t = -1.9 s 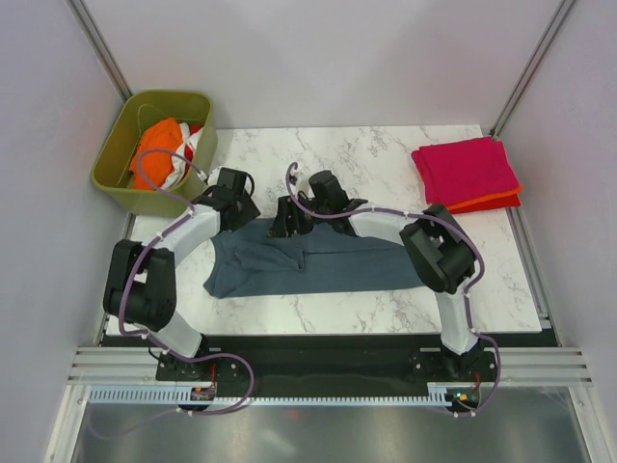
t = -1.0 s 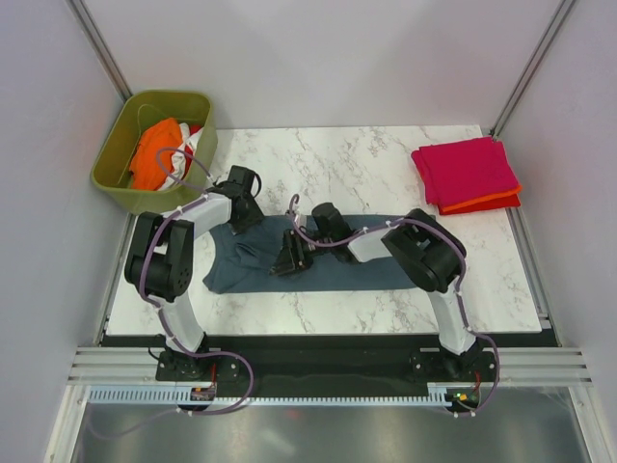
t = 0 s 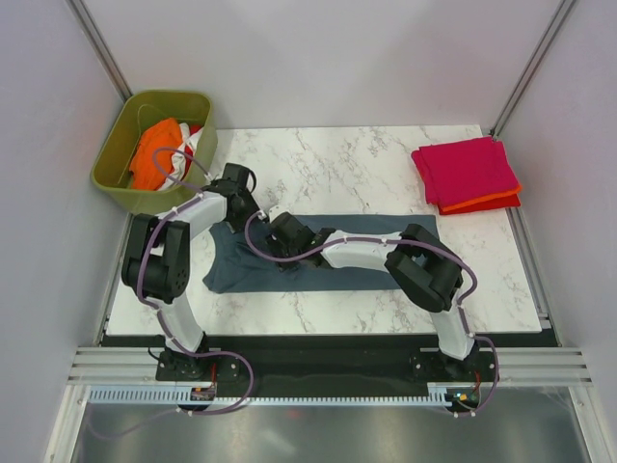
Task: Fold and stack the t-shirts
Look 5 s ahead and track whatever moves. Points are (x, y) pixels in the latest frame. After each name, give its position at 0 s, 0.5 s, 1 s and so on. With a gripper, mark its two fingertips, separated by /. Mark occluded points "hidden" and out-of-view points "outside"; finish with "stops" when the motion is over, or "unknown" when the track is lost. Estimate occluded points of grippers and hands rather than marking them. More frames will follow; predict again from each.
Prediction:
robot's left gripper: (244, 228)/(258, 220) (243, 230)/(257, 221) (243, 230)/(257, 221) (243, 230)/(257, 221) (243, 230)/(257, 221) (243, 230)/(257, 221) (243, 229)/(256, 221) (237, 245)/(253, 234) (241, 274)/(254, 263) stops
robot's right gripper: (276, 262)/(285, 256) (260, 251)/(271, 243) (255, 256)/(267, 248) (259, 249)/(265, 244) (269, 253)/(269, 253) (270, 271)/(270, 271) (277, 296)/(287, 285) (291, 272)/(303, 269) (291, 275)/(299, 275) (293, 275)/(293, 275) (305, 275)/(313, 276)

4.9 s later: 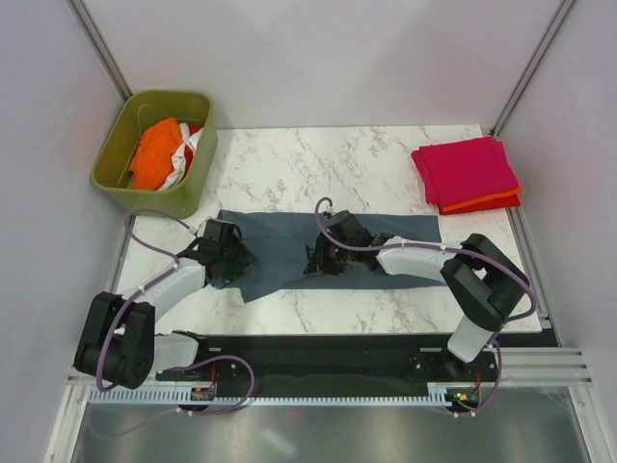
slate blue t-shirt: (324, 252) (324, 252) (324, 252) (323, 250) (319, 247) (314, 247) (316, 246) (316, 244) (316, 242) (328, 233) (328, 233)
robot's left gripper: (241, 270)/(254, 259) (234, 269)/(247, 258) (242, 249)/(242, 249) (255, 227)/(255, 227) (274, 215)/(274, 215) (316, 177)/(316, 177) (317, 175)/(317, 175) (294, 187)/(295, 187) (277, 220)/(278, 220) (280, 248)/(281, 248) (273, 270)/(285, 268)
robot's right gripper: (305, 273)/(308, 273) (322, 267)/(330, 267) (374, 250)/(374, 250) (399, 267)/(399, 267) (379, 269)/(379, 269) (304, 294)/(304, 294) (348, 207)/(358, 210) (337, 184)/(349, 190) (333, 176)/(333, 176) (362, 161)/(369, 169) (362, 211)/(373, 217)

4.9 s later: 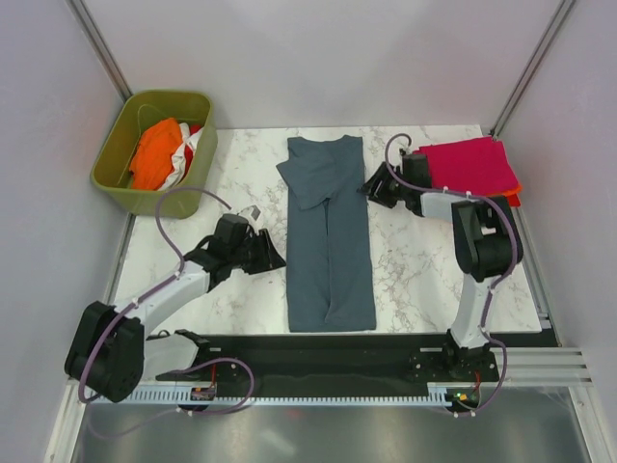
slate blue t-shirt: (328, 233) (328, 233) (328, 233) (328, 233) (331, 238) (329, 219) (330, 208) (331, 202) (331, 198) stops
robot's left gripper: (275, 265)/(285, 263) (276, 292)/(289, 290) (282, 315)/(292, 313) (288, 322)/(294, 320) (292, 322)/(292, 322) (305, 291)/(305, 291) (290, 241)/(290, 241) (298, 212)/(298, 212) (297, 204)/(297, 204) (289, 211)/(303, 195) (296, 248)/(310, 240)
robot's right gripper: (360, 191)/(370, 198) (361, 270)/(373, 273) (366, 304)/(374, 306) (371, 323)/(372, 324) (378, 329)/(378, 329) (367, 272)/(367, 272) (371, 223)/(371, 223) (369, 205)/(369, 205) (371, 197)/(371, 197) (369, 195)/(382, 203) (381, 238)/(389, 242)

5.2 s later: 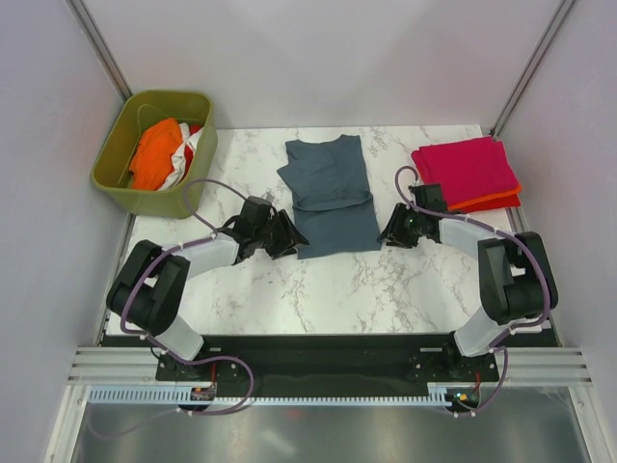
slate blue t-shirt: (332, 197) (332, 197) (332, 194) (332, 190) (334, 226) (335, 220) (334, 216) (334, 205) (336, 196) stops
robot's left gripper: (296, 250)/(308, 243) (295, 257)/(306, 250) (299, 256)/(299, 256) (297, 228)/(297, 228) (291, 270)/(291, 270) (293, 244)/(293, 244) (289, 203)/(289, 203) (294, 180)/(294, 180) (291, 170)/(305, 157) (292, 182)/(305, 173) (296, 177)/(308, 169)
robot's right gripper: (379, 239)/(386, 243) (378, 245)/(378, 245) (377, 248)/(377, 248) (379, 219)/(379, 219) (388, 258)/(388, 258) (388, 226)/(388, 226) (379, 193)/(379, 193) (374, 175)/(374, 175) (364, 158)/(383, 170) (365, 168)/(379, 175) (368, 167)/(372, 169)

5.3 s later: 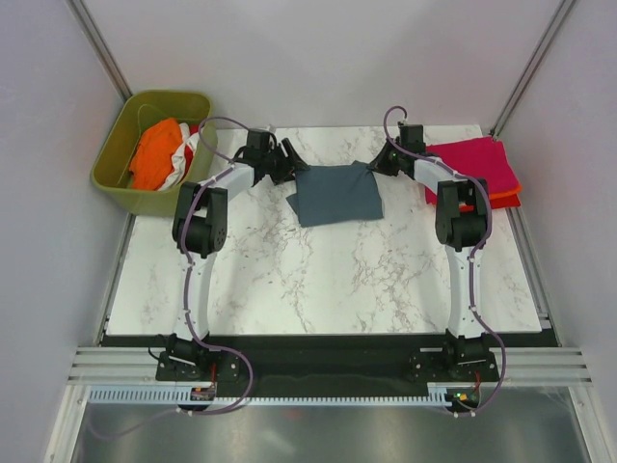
slate blue t-shirt: (337, 195) (337, 195) (337, 197) (341, 203) (406, 170) (445, 161) (472, 163) (493, 163) (499, 163) (485, 166) (483, 168)
robot's left gripper: (294, 178)/(308, 169) (297, 177)/(304, 173) (303, 176)/(303, 176) (305, 178)/(305, 178) (360, 158)/(360, 158) (457, 141)/(457, 141) (443, 155)/(443, 155) (458, 153)/(458, 153) (479, 157)/(479, 157) (460, 150)/(460, 150) (457, 159)/(457, 159)
robot's right gripper: (371, 168)/(371, 168) (371, 168)/(371, 168) (371, 170)/(371, 170) (377, 167)/(377, 167) (438, 121)/(438, 121) (539, 115)/(539, 115) (520, 124)/(520, 124) (540, 121)/(540, 121) (559, 122)/(559, 122) (531, 131)/(531, 131) (530, 134)/(530, 134)

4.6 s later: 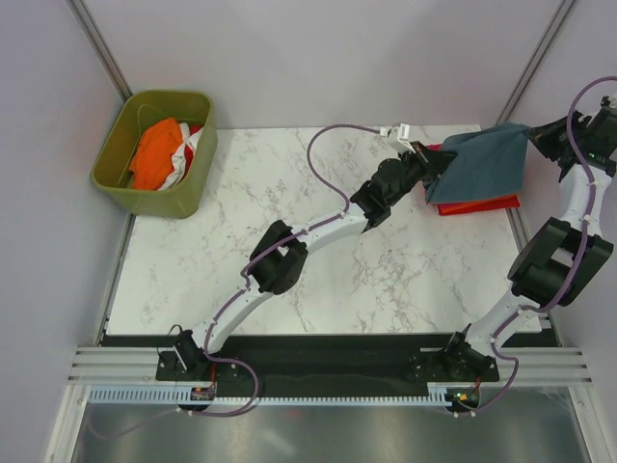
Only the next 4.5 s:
robot's left gripper: (456, 154)/(456, 154) (458, 166)/(458, 166) (467, 164)/(467, 164) (469, 156)/(469, 156) (460, 158)/(460, 158) (446, 153)/(446, 153) (408, 153)/(420, 143) (367, 126)/(388, 115) (330, 126)/(352, 116) (318, 127)/(339, 116)
robot's right gripper: (529, 133)/(529, 133) (532, 134)/(532, 134) (537, 134)/(537, 134) (539, 132)/(539, 132) (540, 130)/(540, 130) (525, 118)/(525, 118) (495, 113)/(506, 133) (495, 102)/(512, 120) (447, 118)/(447, 118) (433, 140)/(433, 140)

